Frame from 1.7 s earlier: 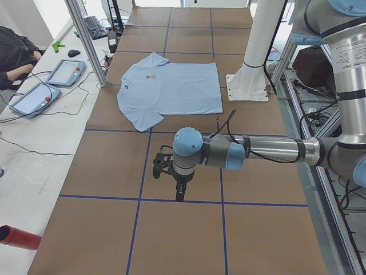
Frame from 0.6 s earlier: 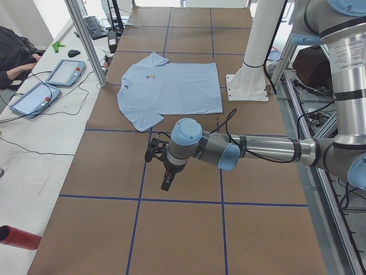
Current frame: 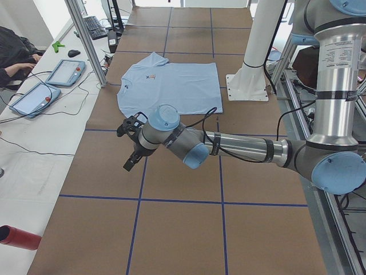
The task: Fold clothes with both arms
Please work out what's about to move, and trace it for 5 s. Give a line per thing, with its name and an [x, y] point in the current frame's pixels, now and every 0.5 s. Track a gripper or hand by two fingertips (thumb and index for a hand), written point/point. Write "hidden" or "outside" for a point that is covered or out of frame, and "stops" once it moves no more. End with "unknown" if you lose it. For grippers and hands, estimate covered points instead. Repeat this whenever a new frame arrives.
human hand on the left: [31, 64]/[35, 66] [28, 68]/[31, 71] [26, 73]/[28, 76] [24, 75]/[27, 78] [26, 72]/[30, 75] [28, 69]/[32, 71] [30, 66]/[33, 68] [28, 62]/[31, 65] [27, 60]/[30, 64] [27, 62]/[30, 66] [28, 64]/[31, 67]
robot's left gripper: [129, 168]/[142, 152] [126, 163]/[140, 148] [125, 162]/[140, 147] [125, 162]/[140, 147] [125, 162]/[140, 147] [126, 161]/[140, 147] [126, 161]/[140, 147] [126, 162]/[140, 147] [126, 162]/[140, 147] [126, 162]/[140, 147] [124, 159]/[139, 145]
robot's right gripper: [169, 3]/outside [160, 15]/[157, 11] [154, 37]/[153, 33] [154, 50]/[154, 47] [154, 54]/[153, 50] [154, 55]/[154, 52] [153, 54]/[153, 54] [150, 54]/[150, 54] [149, 65]/[149, 65] [151, 72]/[151, 72] [148, 71]/[149, 66]

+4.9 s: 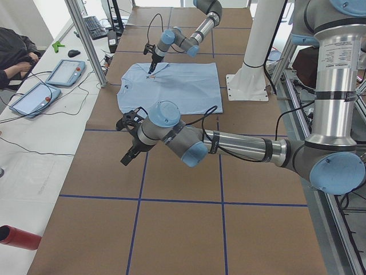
human hand on the left: [28, 64]/[31, 67] [28, 65]/[32, 68] [29, 66]/[33, 68] [30, 65]/[34, 68] [32, 63]/[36, 65] [34, 61]/[37, 63] [34, 58]/[38, 61] [35, 59]/[38, 61] [33, 65]/[37, 66] [30, 69]/[34, 70] [28, 71]/[32, 72]
human hand on the right: [33, 58]/[37, 61] [34, 56]/[37, 59] [34, 55]/[38, 58] [33, 53]/[36, 56] [29, 50]/[33, 54] [25, 48]/[29, 52] [25, 48]/[29, 52] [26, 48]/[30, 52] [31, 50]/[35, 53] [36, 51]/[40, 54] [39, 53]/[43, 55]
robot's left gripper: [125, 161]/[139, 146] [126, 146]/[139, 133] [128, 130]/[135, 116] [133, 123]/[136, 114] [136, 129]/[138, 122] [138, 131]/[139, 125] [138, 132]/[139, 127] [139, 130]/[139, 129] [139, 120]/[139, 120] [147, 104]/[147, 104] [145, 100]/[145, 99]
robot's right gripper: [149, 73]/[150, 68] [144, 53]/[144, 46] [144, 23]/[142, 18] [149, 13]/[147, 9] stops

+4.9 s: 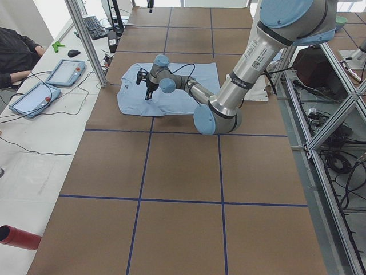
human hand on the left: [27, 72]/[31, 73] [31, 67]/[35, 67] [34, 62]/[38, 61] [36, 60]/[40, 58] stops
robot's left gripper: [146, 100]/[146, 100] [144, 100]/[144, 99] [147, 99]/[148, 93] [156, 97]/[159, 86] [178, 97]/[180, 84] [204, 106]/[203, 94] [221, 112]/[220, 105] [223, 113]/[222, 108] stops
robot's right gripper: [151, 14]/[149, 9] [151, 15]/[149, 10] [153, 22]/[152, 17] [168, 40]/[169, 35] [194, 55]/[196, 51] [210, 58]/[211, 56] stops

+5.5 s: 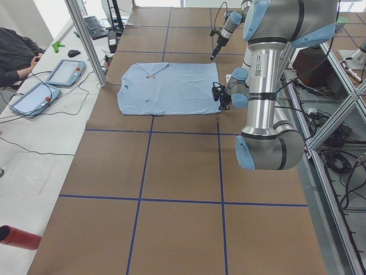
light blue t-shirt: [170, 89] [170, 89] [170, 89] [170, 89] [170, 89] [169, 89] [172, 87] [177, 85] [172, 86] [167, 87] [166, 88]
robot's left gripper: [220, 109]/[220, 109] [219, 108]/[219, 108] [219, 108]/[219, 108] [219, 107]/[219, 107] [219, 107]/[219, 107] [218, 106]/[218, 106] [224, 88]/[224, 88] [223, 72]/[223, 72] [200, 68]/[200, 68] [178, 75]/[178, 75] [161, 87]/[161, 87]
robot's right gripper: [211, 60]/[213, 58] [214, 63]/[216, 60] [214, 65]/[217, 62] [214, 66]/[216, 63] [214, 65]/[214, 65] [213, 63]/[213, 63] [216, 48]/[216, 48] [216, 34]/[216, 34] [201, 32]/[201, 32] [182, 33]/[182, 33] [164, 45]/[164, 45]

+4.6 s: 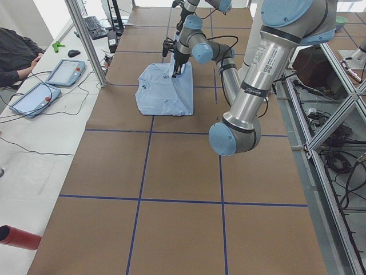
robot's left gripper: [174, 77]/[174, 77] [158, 90]/[158, 90] [148, 102]/[148, 101] [145, 103]/[145, 103] [144, 105]/[144, 105] [145, 106]/[147, 98] [168, 106]/[170, 95] [182, 110]/[182, 100] [184, 113]/[184, 107] [185, 115]/[185, 109] [186, 114]/[186, 111]
robot's right gripper: [178, 35]/[178, 35] [161, 47]/[161, 47] [155, 57]/[155, 57] [153, 58]/[153, 58] [153, 58]/[153, 58] [152, 59]/[154, 55] stops

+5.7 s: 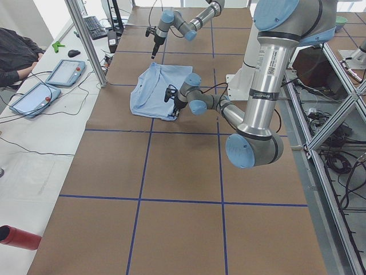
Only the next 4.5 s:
light blue t-shirt: [160, 92] [156, 98] [150, 101] [145, 104] stops
robot's left gripper: [173, 116]/[173, 115] [142, 124]/[142, 124] [120, 129]/[120, 129] [116, 127]/[119, 123] [122, 122]/[129, 112] stops
robot's right gripper: [153, 59]/[155, 53] [153, 59]/[155, 53] [153, 58]/[155, 52] [153, 61]/[156, 55] [152, 72]/[156, 67] [154, 78]/[156, 75] [157, 81]/[159, 77] stops

